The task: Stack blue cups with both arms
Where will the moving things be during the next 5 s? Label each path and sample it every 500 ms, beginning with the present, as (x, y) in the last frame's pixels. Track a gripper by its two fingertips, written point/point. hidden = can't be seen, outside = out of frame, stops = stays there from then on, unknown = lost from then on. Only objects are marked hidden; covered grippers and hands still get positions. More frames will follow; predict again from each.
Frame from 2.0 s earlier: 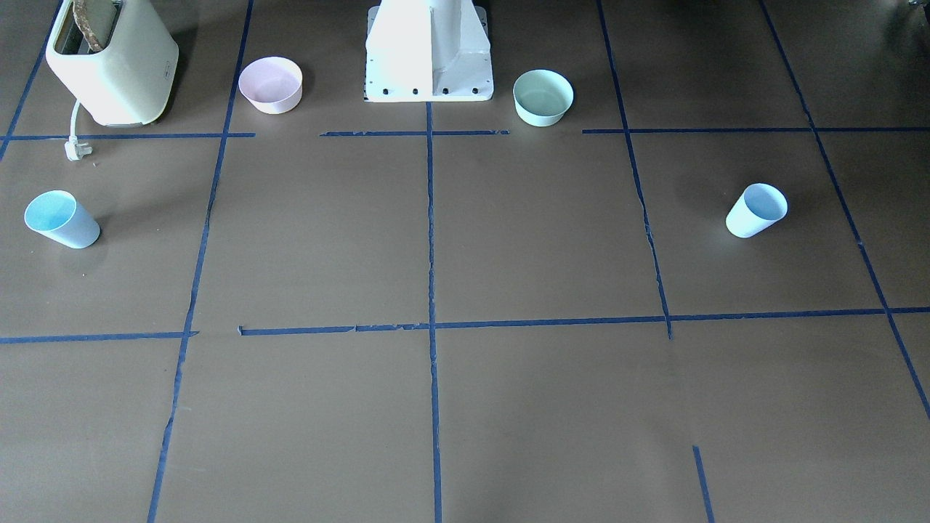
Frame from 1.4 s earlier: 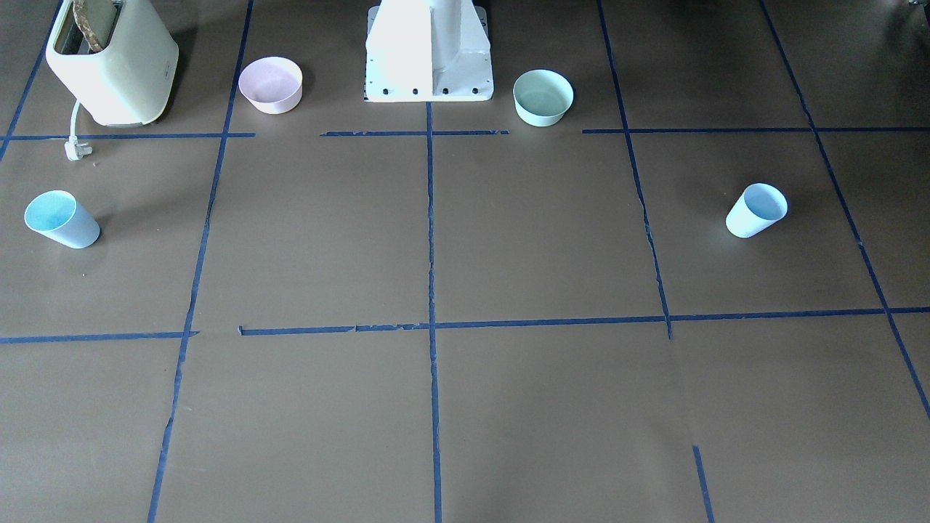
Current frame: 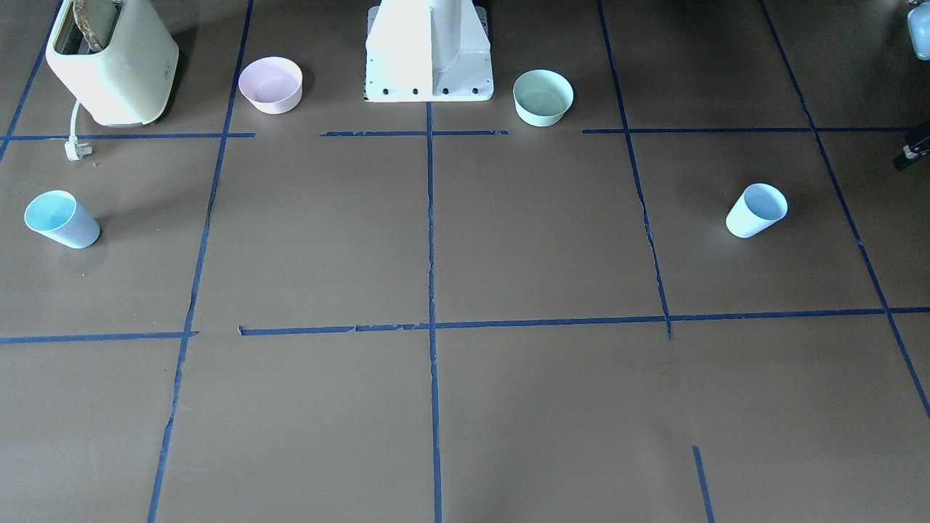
light blue cup: (757, 211) (757, 211) (757, 211) (756, 211) (683, 215) (572, 221) (468, 229) (427, 236) (421, 238) (427, 238) (432, 238)
robot's left gripper: outside/(899, 166) (857, 190)/(811, 185) (820, 199)/(773, 195) (797, 212)/(753, 209) (767, 219)/(757, 218) (632, 236)/(631, 236) (479, 232)/(478, 232) (440, 239)/(438, 239) (444, 239)/(442, 240) (452, 240)/(449, 241) (475, 226)/(444, 228)

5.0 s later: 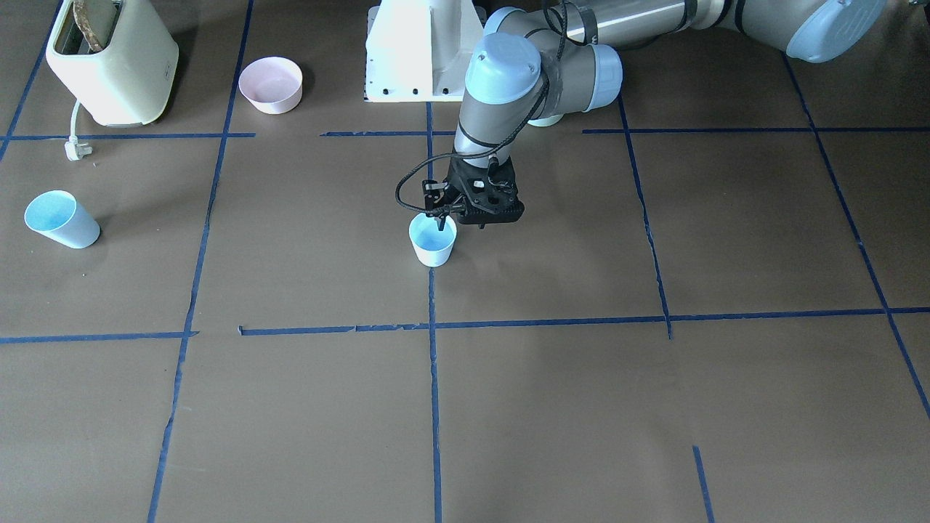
light blue cup: (62, 219) (62, 219) (62, 219) (62, 219) (67, 218) (118, 202) (239, 205) (362, 208) (428, 210) stops
robot's left gripper: (476, 225)/(443, 227) (509, 201)/(455, 202) (526, 194)/(470, 196) (529, 197)/(473, 199) (541, 203)/(485, 206) (576, 209)/(520, 210) (644, 220)/(590, 217) (662, 224)/(608, 220) stops
robot's right gripper: outside (3, 201)/outside (46, 208)/outside (61, 216)/(12, 222) (60, 221)/(44, 224) (100, 210)/(98, 211) (251, 193)/(249, 194) (382, 207)/(380, 207) (412, 214)/(410, 214) stops

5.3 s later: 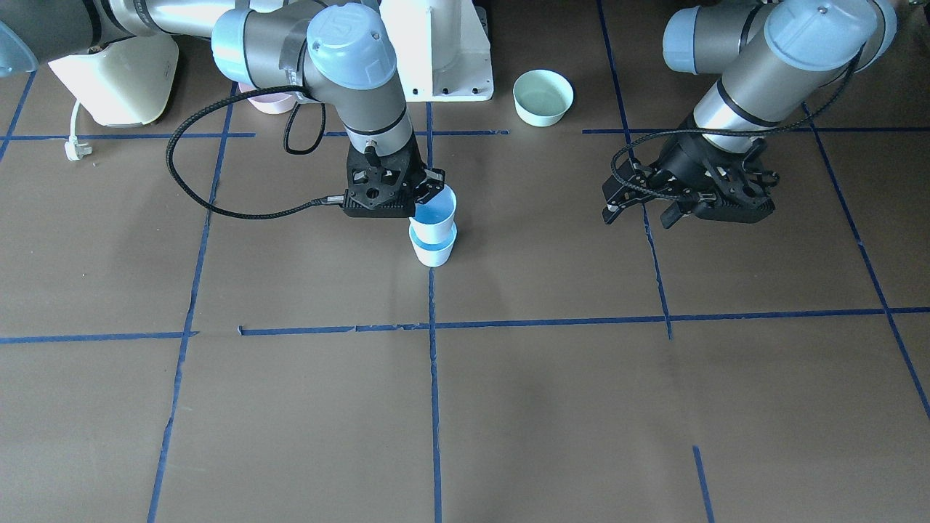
robot's left gripper: (660, 223)/(607, 219) (661, 223)/(607, 219) (724, 220)/(668, 209) (906, 220)/(841, 204) outside outside outside outside stops
robot's right gripper: (413, 217)/(411, 217) (425, 218)/(397, 218) (343, 212)/(284, 214) (131, 222)/(66, 232) outside outside stops

